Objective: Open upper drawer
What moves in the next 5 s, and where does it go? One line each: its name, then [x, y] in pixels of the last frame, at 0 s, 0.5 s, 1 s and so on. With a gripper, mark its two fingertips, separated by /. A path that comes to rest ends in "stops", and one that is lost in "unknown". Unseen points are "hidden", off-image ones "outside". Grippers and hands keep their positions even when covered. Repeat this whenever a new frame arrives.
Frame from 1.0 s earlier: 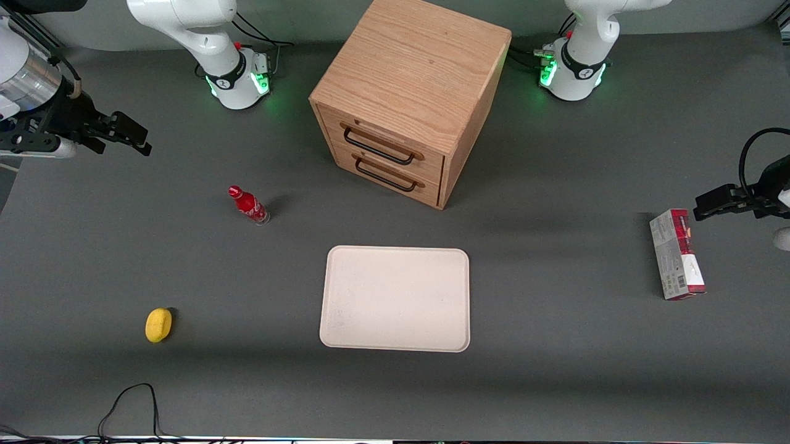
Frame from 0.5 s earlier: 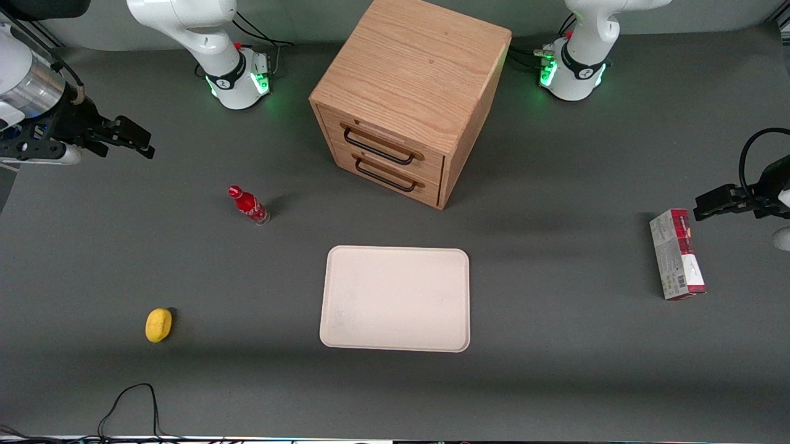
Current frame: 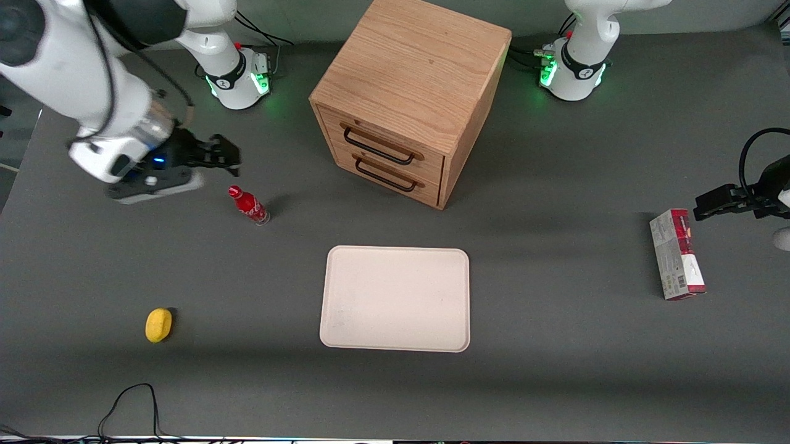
wooden upper drawer with black handle: [404, 99] [404, 99] [404, 99] [404, 99] [404, 99] [404, 99] [404, 99] [403, 100] [400, 106] [386, 133] [367, 167]
gripper: [191, 184]/[236, 173] [295, 179]/[333, 149] [349, 157]/[374, 120] [359, 161]/[377, 123] [362, 166]/[378, 128] [359, 177]/[374, 140] [360, 185]/[375, 149] [361, 186]/[376, 150] [359, 190]/[374, 155] [342, 225]/[357, 189] [310, 262]/[329, 226]

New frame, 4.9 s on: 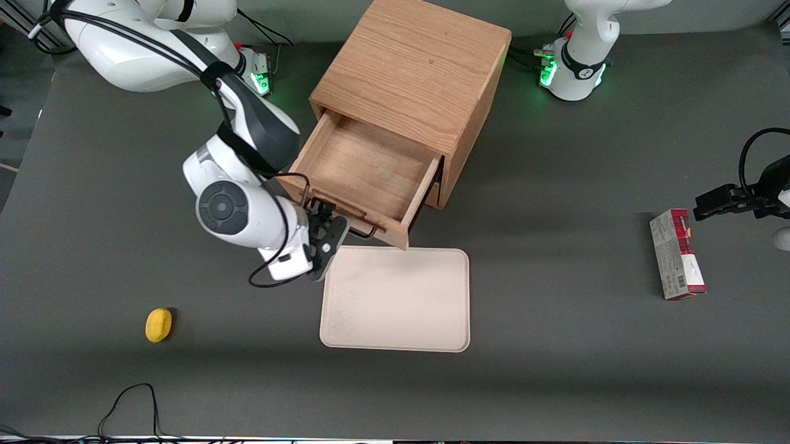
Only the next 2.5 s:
wooden upper drawer with black handle: [369, 164] [355, 189] stops
gripper: [314, 257]/[333, 221] [291, 287]/[314, 252] [251, 309]/[282, 272] [161, 273]/[208, 249] [96, 178]/[142, 176] [95, 159]/[140, 163]

